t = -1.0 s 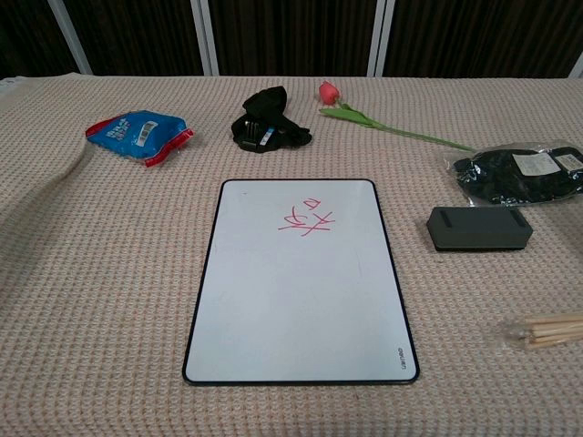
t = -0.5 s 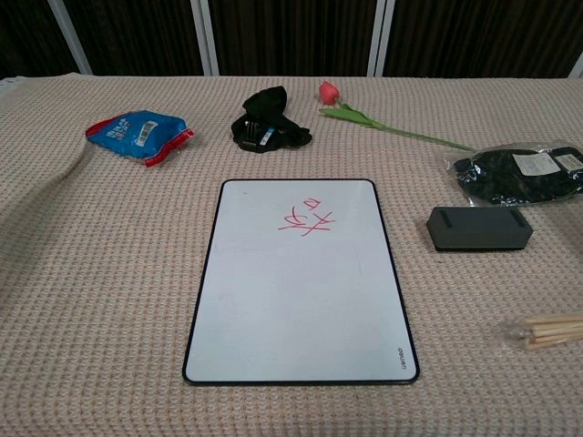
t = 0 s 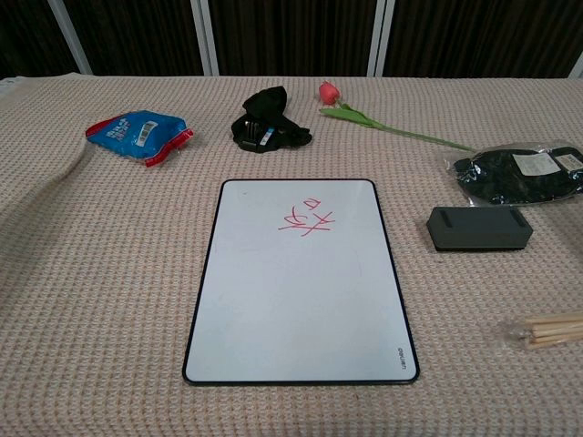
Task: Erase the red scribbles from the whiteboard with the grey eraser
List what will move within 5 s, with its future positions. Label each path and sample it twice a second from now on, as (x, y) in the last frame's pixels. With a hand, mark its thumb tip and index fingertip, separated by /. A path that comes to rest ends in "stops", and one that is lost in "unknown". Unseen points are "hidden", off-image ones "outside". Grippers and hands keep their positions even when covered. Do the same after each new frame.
grey eraser: (479, 229) (479, 229) (479, 229) (479, 229) (479, 228) (476, 228) (449, 202) (380, 184) (340, 176) (329, 186) (333, 211)
robot hand: outside outside (573, 227)/(533, 137) (525, 242)/(479, 188) (494, 246)/(459, 196) (475, 240)/(449, 205) (442, 211)/(420, 183) (372, 193)/(354, 164) (332, 183)/(319, 156) (320, 194)/(308, 167) (325, 225)/(308, 191)

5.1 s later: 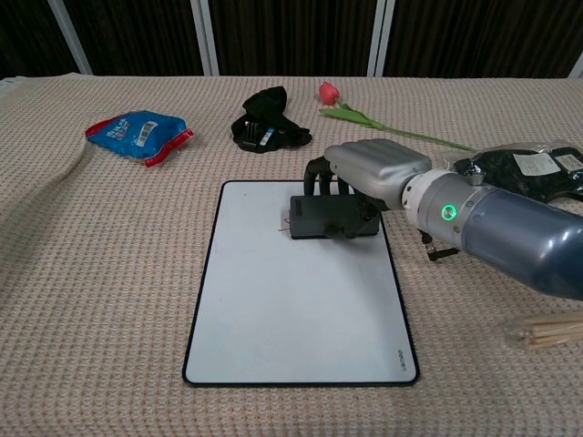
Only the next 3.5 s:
grey eraser: (334, 217) (320, 225) (306, 203) (349, 177) (406, 182) (456, 206) (463, 215) (463, 215)
robot hand: (326, 231)/(309, 197) (311, 241)/(294, 206) (296, 217)/(283, 184) (338, 190)/(328, 159) (396, 196)/(380, 162) (451, 230)/(421, 178) (484, 226)/(442, 139) outside

